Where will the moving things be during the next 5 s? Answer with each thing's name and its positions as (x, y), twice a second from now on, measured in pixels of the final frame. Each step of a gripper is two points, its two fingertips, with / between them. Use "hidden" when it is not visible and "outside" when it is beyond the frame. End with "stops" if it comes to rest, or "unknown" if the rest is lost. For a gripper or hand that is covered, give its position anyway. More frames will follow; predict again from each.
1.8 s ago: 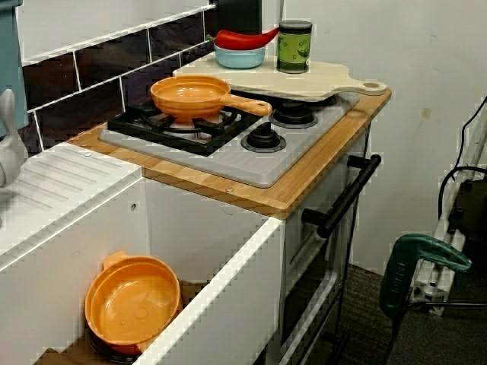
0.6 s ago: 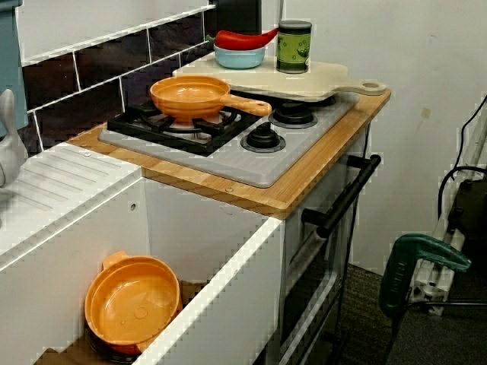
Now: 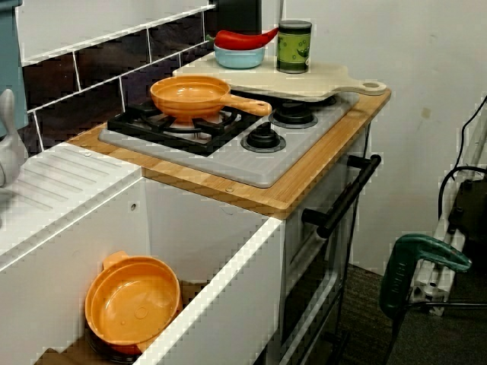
green can: (294, 46) (294, 46) (294, 46) (293, 46) (287, 47) (281, 47) (275, 48) (275, 48) (274, 48) (272, 48) (269, 48)
red chili pepper: (242, 40) (242, 40) (242, 40) (241, 40) (238, 40) (235, 40) (231, 40) stops
light blue bowl: (240, 55) (240, 55) (240, 55) (239, 55) (236, 54) (232, 54) stops
black robot gripper: outside outside outside (308, 7)/(323, 23) (302, 13)/(316, 29) (296, 19)/(310, 35) (289, 25)/(303, 42) (283, 18)/(300, 32) (279, 16)/(299, 27) (279, 20)/(298, 29) (279, 24)/(298, 30)

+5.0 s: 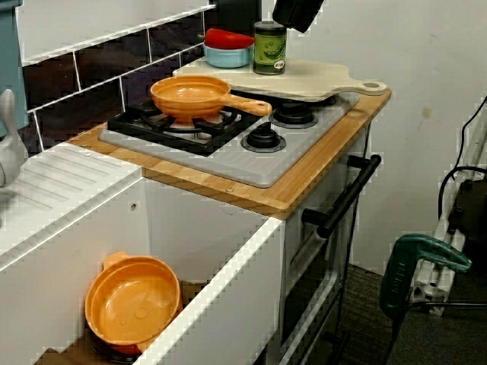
green can: (269, 48) (269, 48) (269, 48) (269, 48) (269, 48) (269, 48) (270, 48) (271, 47) (274, 48) (280, 50) (286, 52)
black robot gripper: (279, 24)/(298, 30) (276, 23)/(297, 26) (273, 20)/(295, 21) (271, 13)/(292, 14) (274, 13)/(294, 18) (279, 14)/(297, 25) (277, 19)/(295, 32) (273, 24)/(292, 38) (272, 23)/(290, 38) (273, 12)/(290, 27) (275, 2)/(291, 17)

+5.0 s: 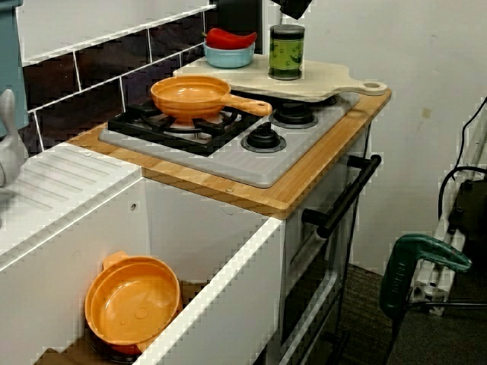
black robot gripper: (275, 2)/(291, 17) (284, 1)/(307, 8) (289, 1)/(317, 3) (288, 4)/(318, 2) (280, 18)/(309, 15) (272, 32)/(299, 28) (273, 33)/(300, 29) (273, 34)/(300, 30) outside outside outside

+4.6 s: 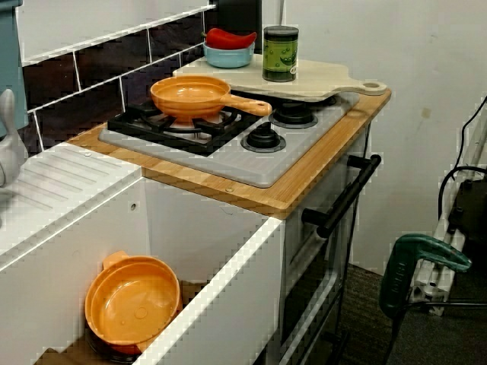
black robot gripper: outside outside outside (277, 37)/(315, 40) (274, 43)/(312, 45) (270, 49)/(310, 51) (269, 51)/(312, 52) (268, 54)/(315, 54) (276, 59)/(320, 61) (276, 62)/(319, 65) (269, 64)/(313, 67)

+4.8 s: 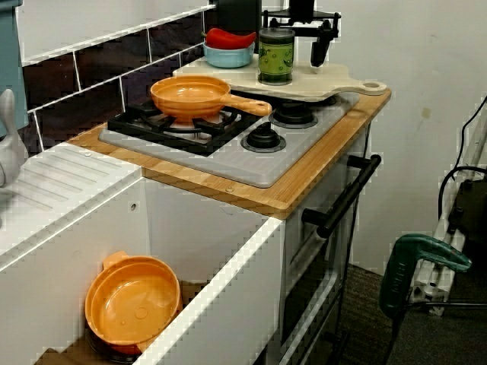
green can: (275, 56) (274, 58) (273, 60) (271, 62) (271, 62) (270, 62) (268, 68) (262, 82) (256, 96) (261, 98) (266, 100)
black robot gripper: (272, 63)/(316, 66) (266, 65)/(310, 69) (261, 67)/(304, 71) (255, 69)/(299, 74) (253, 69)/(295, 74) (251, 69)/(293, 73) (248, 69)/(290, 74) (244, 70)/(285, 75) (240, 71)/(281, 76) (242, 70)/(283, 74) (244, 70)/(286, 71)

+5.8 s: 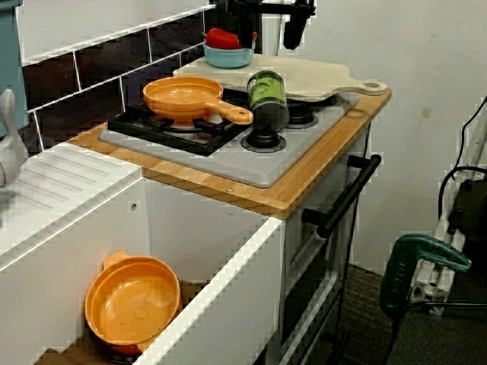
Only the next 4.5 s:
black robot gripper: (246, 48)/(290, 49) (254, 55)/(298, 57) (258, 63)/(301, 66) (255, 73)/(296, 77) (255, 76)/(296, 80) (256, 78)/(297, 82) (257, 79)/(299, 84) (257, 85)/(298, 89) (256, 93)/(296, 98) (256, 99)/(294, 104)

